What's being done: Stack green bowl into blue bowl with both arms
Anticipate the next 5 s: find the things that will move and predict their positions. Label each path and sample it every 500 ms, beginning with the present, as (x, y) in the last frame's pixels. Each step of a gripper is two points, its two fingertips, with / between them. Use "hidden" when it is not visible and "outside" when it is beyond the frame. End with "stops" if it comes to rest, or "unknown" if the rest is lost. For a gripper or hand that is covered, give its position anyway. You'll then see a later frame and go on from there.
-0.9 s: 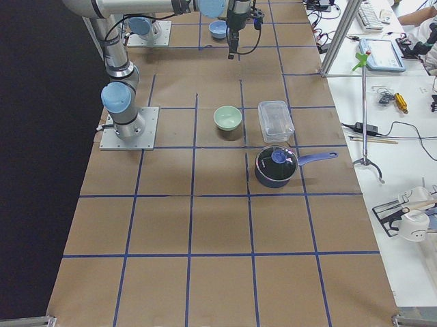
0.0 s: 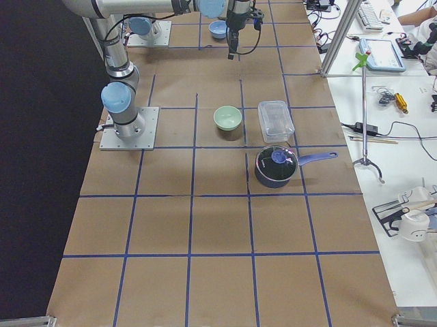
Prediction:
green bowl: (227, 118) (227, 118) (227, 118) (227, 118) (227, 118) (227, 118) (226, 119) (227, 117) (232, 108) (234, 96) (235, 90)
blue bowl: (219, 29) (219, 29) (219, 29) hidden hidden (219, 29) (223, 28) (230, 31) (236, 34) hidden hidden
left gripper: (231, 59)/(232, 57) (232, 66)/(233, 63) (232, 82)/(234, 79) (230, 116)/(233, 113) (225, 126)/(228, 122) (221, 136)/(223, 131) (222, 134)/(224, 130) (227, 129)/(228, 126) (233, 121)/(234, 117) (237, 110)/(237, 107) (238, 104)/(239, 100)
right gripper: outside outside outside outside outside (223, 37)/(224, 33) (225, 36)/(225, 33) (229, 39)/(230, 35) (236, 49)/(236, 46) (238, 59)/(238, 55) outside

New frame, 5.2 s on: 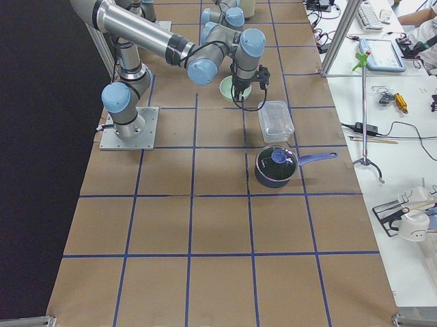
green bowl: (236, 88) (237, 83) (239, 75) (242, 65) (244, 58) (243, 62) stops
left gripper: (238, 102)/(239, 98) (238, 96)/(239, 93) (238, 87)/(239, 84) (238, 73)/(240, 71) (238, 63)/(240, 61) (238, 67)/(241, 65) (239, 69)/(242, 66) (245, 64)/(247, 61) (236, 61)/(238, 58) (223, 59)/(225, 56) (223, 58)/(225, 55)

